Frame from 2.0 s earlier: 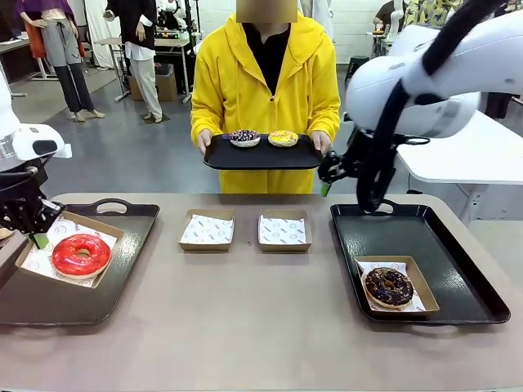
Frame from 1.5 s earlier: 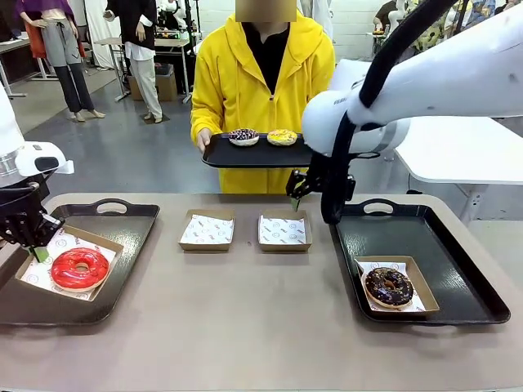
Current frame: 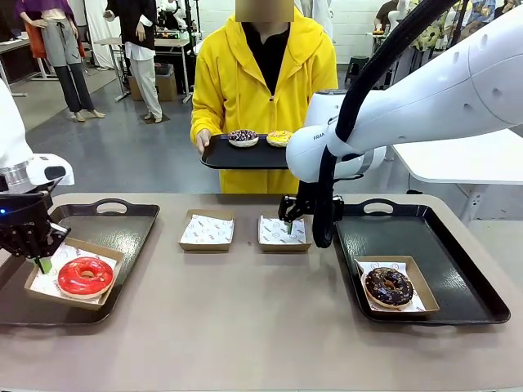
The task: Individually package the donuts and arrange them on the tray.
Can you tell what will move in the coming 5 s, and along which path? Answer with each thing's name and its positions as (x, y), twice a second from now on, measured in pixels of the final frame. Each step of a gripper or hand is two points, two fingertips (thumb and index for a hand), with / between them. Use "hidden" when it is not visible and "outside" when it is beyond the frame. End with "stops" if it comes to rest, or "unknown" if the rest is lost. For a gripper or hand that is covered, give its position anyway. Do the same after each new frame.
paper-lined cardboard box: (74, 273) (77, 277) (78, 279) (77, 282) stops
paper-lined cardboard box: (284, 230) (284, 230) (284, 230) (284, 230) (285, 226) (285, 217) (286, 207) (285, 196) (282, 182) (280, 171) (280, 171)
robot's left gripper: (45, 270)/(44, 270) (47, 276)/(46, 276) (49, 277)/(48, 277) (63, 272)/(35, 271) (63, 273)/(37, 272) (68, 271)/(28, 268) (76, 248)/(38, 259) (5, 182)/outside outside outside outside
robot's right gripper: (324, 233)/(290, 232) (321, 242)/(288, 241) (319, 234)/(286, 231) (305, 236)/(299, 236) (303, 236)/(303, 236) (304, 235)/(303, 235) (309, 227)/(308, 227) (315, 187)/(314, 186) (310, 175)/(310, 175) stops

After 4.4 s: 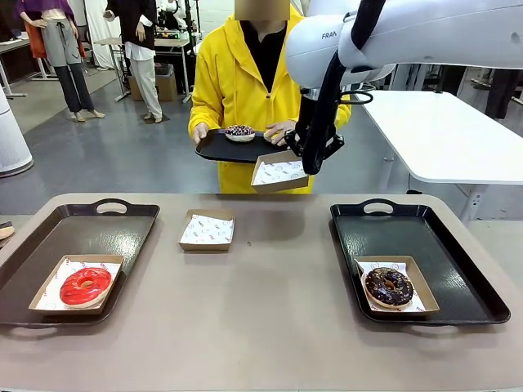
paper-lined cardboard box: (280, 171) (280, 171) (280, 171) (280, 172) (280, 173) (281, 172) (326, 175) (385, 182) (383, 195) stops
yellow sprinkled donut: (279, 136) (275, 138) (272, 139) (274, 151) (278, 165) (280, 170) (322, 174) (378, 183) (375, 196) (373, 202) (373, 201)
white-drizzled chocolate donut: (239, 133) (240, 135) (241, 137) (237, 138) (232, 140) (224, 142) (219, 144) (220, 145) (230, 142) (237, 140) (240, 140)
small black serving tray: (257, 147) (257, 149) (257, 151) (253, 153) (247, 154) (239, 156) (235, 159) (238, 160) (248, 157) (255, 155) (258, 154)
hand on the left: (203, 137)/(199, 145) (204, 139)/(199, 147) (204, 141)/(200, 149) (200, 143)/(195, 151) (194, 145)/(190, 153) (186, 148)/(182, 157) (181, 152)/(177, 160) (182, 153)/(178, 161) (193, 150)/(189, 158) (201, 147)/(197, 155) (203, 146)/(199, 155)
hand on the right: (267, 128)/(265, 136) (267, 129)/(262, 136) (266, 130)/(259, 135) outside outside (290, 150)/(296, 158) (289, 153)/(296, 159) (290, 156)/(298, 161) (299, 154)/(308, 160) (304, 153)/(313, 158) (307, 153)/(316, 158)
robot's left gripper: outside outside outside outside outside outside outside (81, 172)/(45, 192) (136, 195)/(98, 204) (167, 208)/(131, 210) (187, 208)/(153, 208)
robot's right gripper: (309, 172)/(309, 172) (309, 172)/(308, 172) (309, 172)/(308, 172) (309, 172)/(308, 172) (309, 172)/(308, 172) (309, 172)/(308, 172) (361, 162)/(360, 162) (417, 185)/(416, 185) (408, 196)/(408, 196) stops

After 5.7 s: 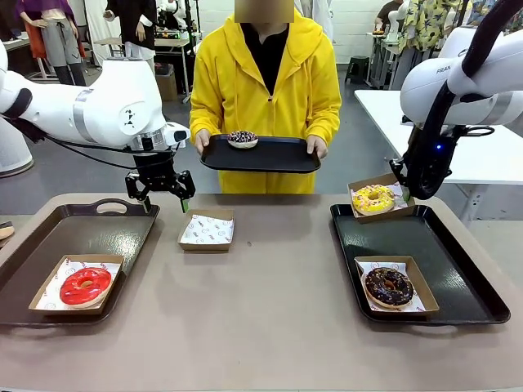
paper-lined cardboard box: (382, 198) (382, 202) (382, 210) (382, 215) (382, 220) (382, 220) (384, 225) stops
paper-lined cardboard box: (208, 229) (208, 229) (208, 229) (208, 229) (208, 229) (208, 229) (208, 229) (208, 230) (209, 226) (211, 203) (218, 176)
yellow sprinkled donut: (373, 200) (375, 204) (375, 212) (376, 217) (375, 222) (375, 223) (378, 226) stops
hand on the right: (310, 153)/(319, 158) (308, 152)/(318, 158) (308, 153)/(318, 158) (310, 154)/(319, 158) (311, 154)/(320, 158) (309, 153)/(319, 158) (309, 153)/(319, 158) (309, 152)/(319, 157) (310, 152)/(319, 157) (309, 152)/(319, 157) (303, 140)/(311, 147)
robot's left gripper: (184, 211)/(150, 211) (190, 206)/(156, 206) (199, 206)/(167, 208) (201, 217)/(169, 219) (202, 223)/(170, 224) (201, 227)/(169, 228) (198, 228)/(175, 229) (191, 230)/(184, 230) (187, 229)/(187, 229) (186, 203)/(185, 203) (196, 166)/(196, 166)
robot's right gripper: (407, 199)/(407, 199) (408, 203)/(407, 203) (407, 211)/(407, 211) (408, 215)/(407, 215) (407, 220)/(406, 220) (407, 221)/(406, 221) (417, 220)/(396, 219) (421, 220)/(392, 217) (422, 217)/(388, 212) (448, 207)/(422, 186) (513, 215)/(508, 183)

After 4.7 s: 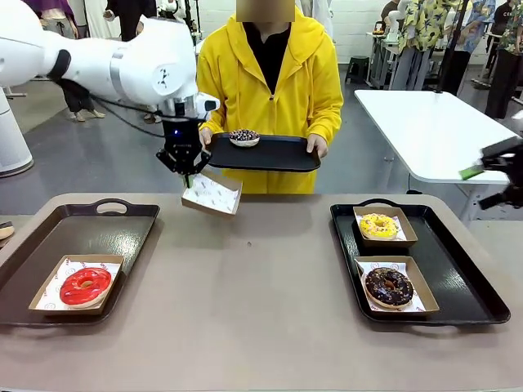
paper-lined cardboard box: (212, 194) (222, 165) (225, 163) (226, 164) (226, 164) (226, 166) (225, 167) (224, 167) (215, 170) (174, 183) (134, 196)
white-drizzled chocolate donut: (244, 138) (245, 137) (247, 137) (247, 133) (245, 131) (230, 163) (229, 168) (228, 168) (219, 172) (180, 186) (140, 200)
small black serving tray: (261, 152) (262, 153) (263, 153) (263, 153) (261, 154) (257, 154) (253, 157) (249, 164) (246, 171) (263, 167) (279, 163)
hand on the left: (208, 144)/(204, 152) (210, 143)/(206, 152) (212, 143)/(208, 152) (211, 143)/(207, 152) (209, 144)/(205, 153) (205, 145)/(202, 154) (199, 150)/(196, 158) (191, 159)/(189, 165) (193, 161)/(189, 171) (212, 160)/(210, 170) (231, 159)/(231, 169)
hand on the right: (309, 152)/(319, 157) (300, 132)/(306, 141) (243, 131)/(236, 127) (240, 131)/(232, 129) (238, 127)/(230, 127) (217, 147)/(213, 163) (257, 137)/(258, 150) (304, 163)/(310, 174) (297, 169)/(304, 173) (309, 162)/(317, 165) (321, 155)/(330, 157)
robot's left gripper: (189, 187)/(188, 187) (199, 158)/(198, 158) (202, 158)/(202, 158) (202, 158)/(202, 158) (202, 158)/(202, 158) (202, 158)/(202, 158) (202, 158)/(202, 158) (202, 158)/(202, 158) (191, 156)/(191, 156) (117, 163)/(117, 163) (80, 192)/(80, 192)
robot's right gripper: (478, 206)/(459, 179) (520, 223)/(520, 189) (517, 227)/(521, 193) stops

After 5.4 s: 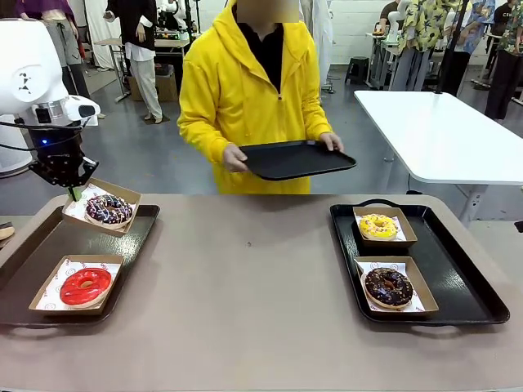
paper-lined cardboard box: (101, 207) (102, 205) (100, 215) (93, 223) (95, 226) stops
white-drizzled chocolate donut: (109, 211) (109, 209) (107, 220) (100, 227) (101, 231) stops
small black serving tray: (293, 159) (335, 144) (362, 135) (380, 130) (409, 132) (429, 139) (441, 146) (445, 146) stops
hand on the left: (246, 158)/(248, 169) (303, 148)/(311, 158) (349, 141)/(358, 150) (389, 139)/(394, 146) (423, 141)/(429, 149) (435, 147)/(446, 155) (442, 150)/(459, 163) (443, 151)/(464, 162) (439, 152)/(457, 162) stops
hand on the right: (331, 149)/(341, 151) (358, 132)/(367, 133) (370, 121)/(377, 122) (368, 116)/(376, 116) (382, 118)/(390, 118) (402, 122)/(410, 120) (413, 129)/(423, 122) (418, 130)/(429, 121) (417, 131)/(428, 124) stops
robot's left gripper: (76, 198)/(76, 198) (77, 197)/(76, 197) (75, 207)/(75, 207) (69, 216)/(68, 216) (71, 220)/(70, 220) (84, 220)/(65, 220) (87, 217)/(60, 217) (90, 213)/(56, 213) (81, 197)/(51, 208) (1, 193)/outside outside

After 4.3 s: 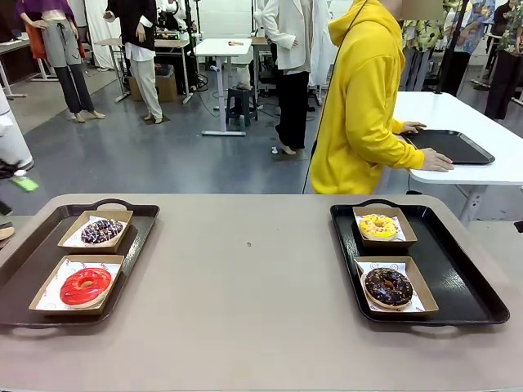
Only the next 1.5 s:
robot's left gripper: (34, 192)/(12, 213) outside outside outside

